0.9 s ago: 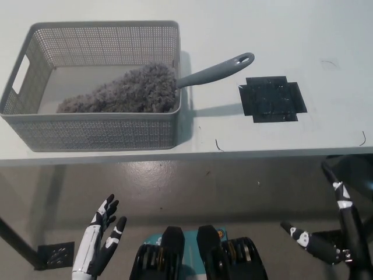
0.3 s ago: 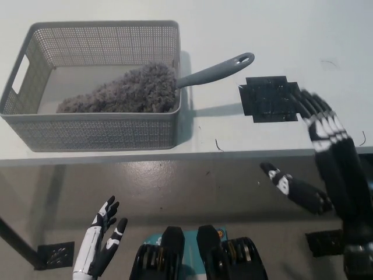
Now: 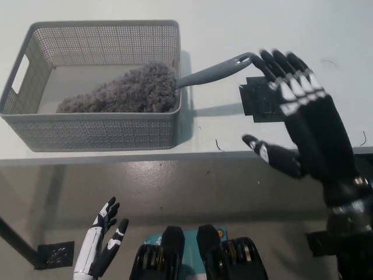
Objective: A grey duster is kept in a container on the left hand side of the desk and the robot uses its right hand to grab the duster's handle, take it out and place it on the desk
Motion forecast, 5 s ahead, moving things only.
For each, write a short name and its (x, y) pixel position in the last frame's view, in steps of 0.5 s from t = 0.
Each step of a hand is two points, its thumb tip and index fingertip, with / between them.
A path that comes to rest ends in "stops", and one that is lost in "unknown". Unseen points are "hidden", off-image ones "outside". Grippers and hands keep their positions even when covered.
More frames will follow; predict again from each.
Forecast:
grey fluffy duster: (146, 90) (146, 90) (146, 90) (146, 90) (135, 86) (139, 81) (150, 38) (219, 8) (282, 1) (308, 22) (274, 53)
left robot hand: (126, 220)/(114, 198) (128, 215)/(115, 190) (131, 213)/(116, 186) (132, 211)/(117, 184) (134, 210)/(119, 182) (135, 211)/(119, 183) (137, 212)/(121, 184) (139, 213)/(124, 185) (139, 210)/(124, 180) (136, 210)/(122, 180) (135, 210)/(121, 180)
right robot hand: (244, 138)/(252, 57) (220, 101)/(200, 24) (211, 97)/(194, 28) (197, 103)/(181, 39) (203, 103)/(189, 51) (212, 93)/(212, 73) (228, 79)/(223, 72) (241, 65)/(239, 57) (299, 42)/(297, 33) (339, 65)/(336, 58) (338, 78)/(331, 71)

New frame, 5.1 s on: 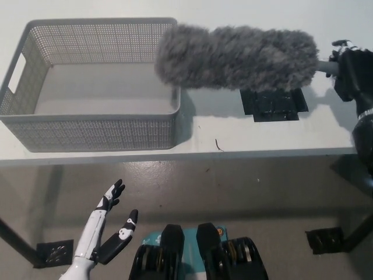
grey fluffy duster: (265, 60) (269, 52) (335, 8) (337, 29) (294, 78) (287, 70) (279, 70) (280, 94) stops
left robot hand: (135, 210)/(121, 180) (135, 209)/(121, 180) (134, 210)/(120, 180) (133, 211)/(119, 181) (133, 210)/(119, 180) (133, 210)/(119, 180) (130, 212)/(121, 182) (125, 213)/(120, 184) (127, 215)/(120, 186) (132, 217)/(120, 190) (136, 217)/(121, 191)
right robot hand: (336, 80)/(328, 73) (344, 56)/(330, 36) outside outside (361, 87)/(358, 75) (353, 77)/(358, 24) (335, 75)/(336, 32) (322, 100)/(326, 52) (314, 105)/(327, 57) (273, 142)/(289, 87) (216, 190)/(231, 131)

